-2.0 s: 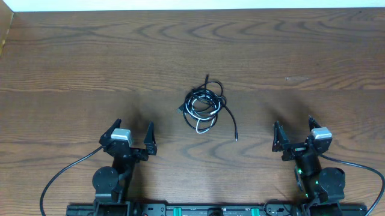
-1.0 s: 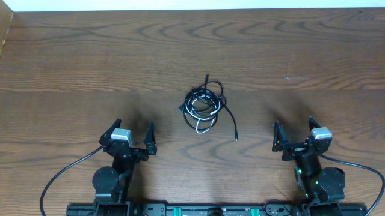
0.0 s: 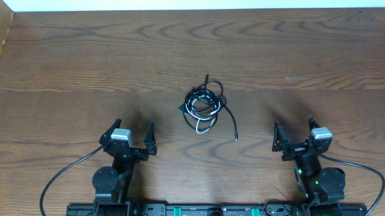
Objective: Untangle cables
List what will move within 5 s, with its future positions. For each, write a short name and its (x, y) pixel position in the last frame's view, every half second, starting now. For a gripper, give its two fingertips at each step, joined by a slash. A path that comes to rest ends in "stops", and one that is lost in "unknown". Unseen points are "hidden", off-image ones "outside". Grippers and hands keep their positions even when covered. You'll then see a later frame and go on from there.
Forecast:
robot's left gripper: (121, 120)/(152, 123) (121, 120)/(152, 123) (121, 120)/(152, 123) (121, 120)/(152, 123) (121, 120)/(152, 123) (120, 118)/(151, 122) (119, 117)/(151, 121) (108, 110)/(147, 121) (95, 114)/(140, 128) (107, 104)/(146, 115) (125, 108)/(157, 107)

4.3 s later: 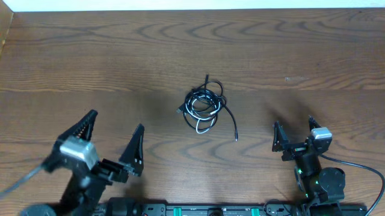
robot's left gripper: (98, 108)/(141, 122) (119, 105)/(153, 107) (142, 111)/(147, 110) (148, 114)/(149, 114) (152, 116)/(170, 109) (172, 113)/(191, 107) (182, 121)/(196, 116) (190, 117)/(191, 116) (186, 119)/(194, 117) (186, 118)/(198, 114) (182, 121)/(201, 114)

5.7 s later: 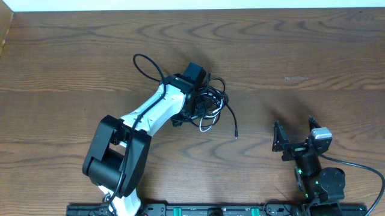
robot's left gripper: (182, 121)/(201, 114) (182, 121)/(201, 114) (182, 121)/(201, 114) (181, 120)/(200, 114) (181, 120)/(200, 113) (182, 119)/(200, 113) (182, 119)/(200, 113) (190, 116)/(191, 115) (196, 117)/(197, 117) (198, 117)/(210, 112) (200, 127)/(215, 125)

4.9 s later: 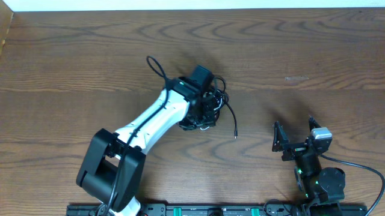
robot's left gripper: (198, 126)/(212, 124) (197, 129)/(206, 128) (199, 123)/(200, 123) (200, 116)/(201, 116) stops

